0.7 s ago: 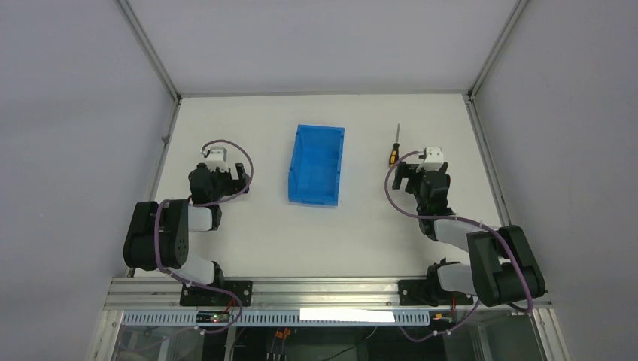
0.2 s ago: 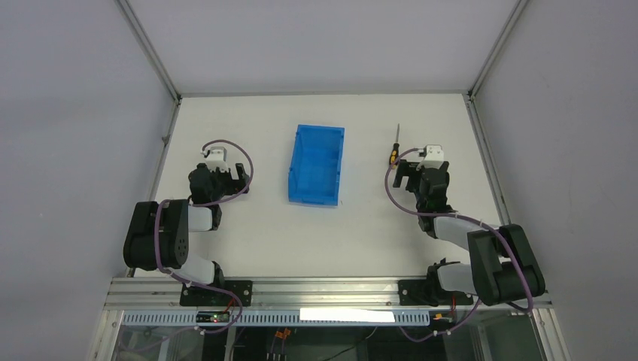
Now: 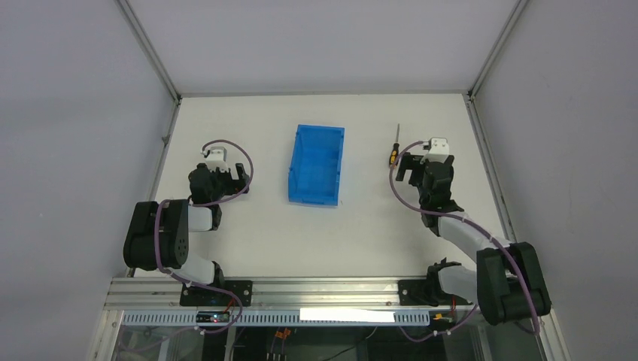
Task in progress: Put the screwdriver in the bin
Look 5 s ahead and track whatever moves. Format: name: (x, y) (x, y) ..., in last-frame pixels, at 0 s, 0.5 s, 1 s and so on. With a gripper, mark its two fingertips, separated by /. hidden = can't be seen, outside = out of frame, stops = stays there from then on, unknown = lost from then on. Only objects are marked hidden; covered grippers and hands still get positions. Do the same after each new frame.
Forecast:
black and yellow screwdriver: (396, 149) (396, 149) (396, 149) (396, 149) (396, 149) (396, 149) (399, 149) (403, 149) (407, 135) (414, 111) (400, 100)
right gripper: (399, 179)/(413, 183) (408, 147)/(426, 152) (417, 119)/(437, 124) (418, 105)/(438, 110) (402, 117)/(419, 119) (390, 135)/(405, 136) (392, 150)/(405, 151) (397, 153)/(407, 154) (403, 141)/(411, 142) (409, 119)/(418, 120) (396, 111)/(405, 111)

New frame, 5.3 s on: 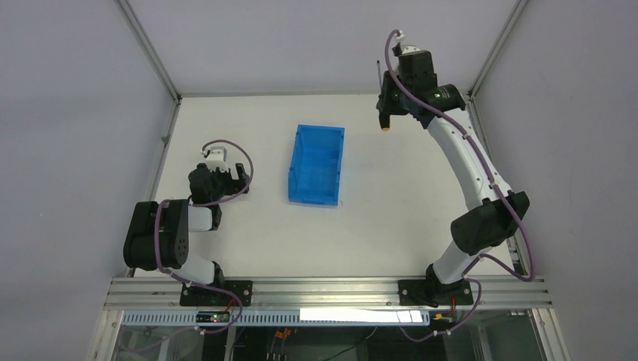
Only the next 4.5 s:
black and yellow screwdriver: (383, 99) (339, 106) (319, 120) (318, 148) (315, 171) (322, 177) stops
right gripper: (379, 110)/(389, 110) (337, 118)/(347, 117) (318, 131)/(328, 129) (317, 155)/(326, 153) (313, 177)/(322, 175) (304, 180)/(320, 177) (301, 153)/(318, 149) (306, 129)/(325, 125) (342, 118)/(360, 115) (374, 115)/(393, 113)

